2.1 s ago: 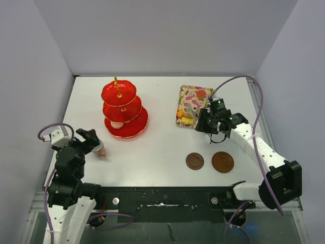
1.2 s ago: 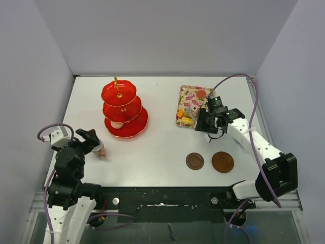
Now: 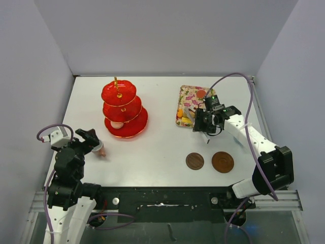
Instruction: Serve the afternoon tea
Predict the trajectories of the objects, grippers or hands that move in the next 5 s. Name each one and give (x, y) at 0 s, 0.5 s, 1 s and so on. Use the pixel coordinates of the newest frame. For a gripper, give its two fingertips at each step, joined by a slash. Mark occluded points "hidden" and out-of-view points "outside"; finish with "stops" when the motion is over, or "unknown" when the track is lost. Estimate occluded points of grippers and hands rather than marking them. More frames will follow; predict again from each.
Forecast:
metal tongs: (197, 124) (198, 123) (201, 120) (198, 124) (198, 125) (201, 122) (202, 120) (200, 120) (199, 120) stops

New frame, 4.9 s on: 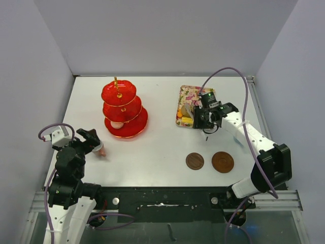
robot's right gripper: (194, 128)/(200, 127) (194, 126)/(200, 126) (196, 125)/(202, 126) (196, 125)/(202, 126) (199, 122)/(205, 122) (199, 124)/(205, 124) (195, 124)/(202, 124) (194, 125)/(200, 125) (194, 127)/(199, 127) (194, 125)/(199, 125) (195, 123)/(200, 123)

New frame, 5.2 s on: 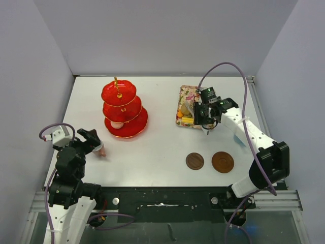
metal tongs: (198, 116) (200, 116) (199, 121) (197, 123) (197, 120) (191, 118) (180, 119) (161, 127) (157, 129) (153, 132) (151, 133)
golden brown bun: (186, 109) (188, 114) (189, 114) (190, 114) (192, 113) (183, 108) (168, 106) (147, 113) (144, 116) (142, 118) (142, 118)
robot's right gripper: (196, 124)/(201, 123) (198, 123)/(203, 122) (195, 130)/(204, 131) (194, 131)/(203, 131) (194, 128)/(202, 128) (195, 125)/(202, 125) (178, 126)/(185, 124) (160, 135)/(167, 133) (157, 137)/(163, 134) (153, 139)/(159, 136) (153, 142)/(159, 139)

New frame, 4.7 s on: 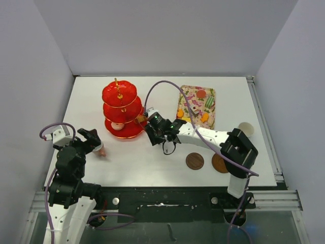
metal tongs: (151, 133) (151, 133) (151, 133) (152, 133) (154, 131) (174, 127) (200, 120) (210, 119) (211, 117) (210, 100) (209, 99)
robot's right gripper: (152, 140)/(158, 137) (153, 142)/(159, 139) (153, 142)/(160, 138) (153, 141)/(161, 137) (154, 139)/(162, 136) (171, 135)/(178, 134) (197, 127)/(205, 128) (206, 126)/(214, 127) (208, 124)/(216, 125) (207, 107)/(215, 108) (208, 100)/(215, 102)

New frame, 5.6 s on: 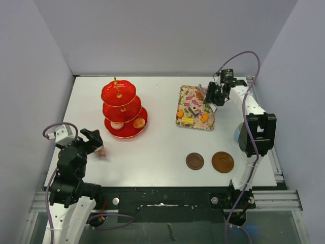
metal tongs: (207, 98) (206, 102) (204, 104) (202, 106) (201, 106) (202, 104) (203, 103) (200, 106) (187, 113) (170, 124) (157, 130)
red round pastry: (201, 94) (201, 94) (201, 94) (201, 94) hidden (200, 94) (199, 94) (195, 97) (181, 104) (158, 114) (142, 121)
robot's right gripper: (204, 104)/(211, 105) (202, 111)/(209, 113) (201, 110)/(208, 111) (199, 112)/(207, 112) (198, 113)/(206, 112) (201, 110)/(208, 110) (202, 109)/(208, 109) (197, 111)/(204, 112) (184, 120)/(191, 120) (167, 133)/(174, 131) (154, 139)/(161, 137)

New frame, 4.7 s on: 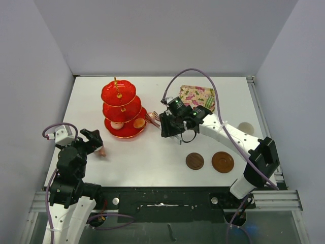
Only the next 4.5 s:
metal tongs: (165, 127) (154, 132) (144, 135) (140, 136) (139, 137) (138, 136) (139, 136) (143, 137) (151, 138) (163, 137)
red round pastry: (151, 117) (139, 122) (130, 126) (127, 128) stops
robot's right gripper: (163, 135)/(170, 133) (152, 141)/(158, 138) (143, 142)/(149, 139) (138, 145)/(145, 142) (138, 145)/(145, 141) (137, 144)/(144, 141) (139, 144)/(146, 141) (142, 146)/(149, 143) (148, 147)/(155, 144) (161, 145)/(169, 143)

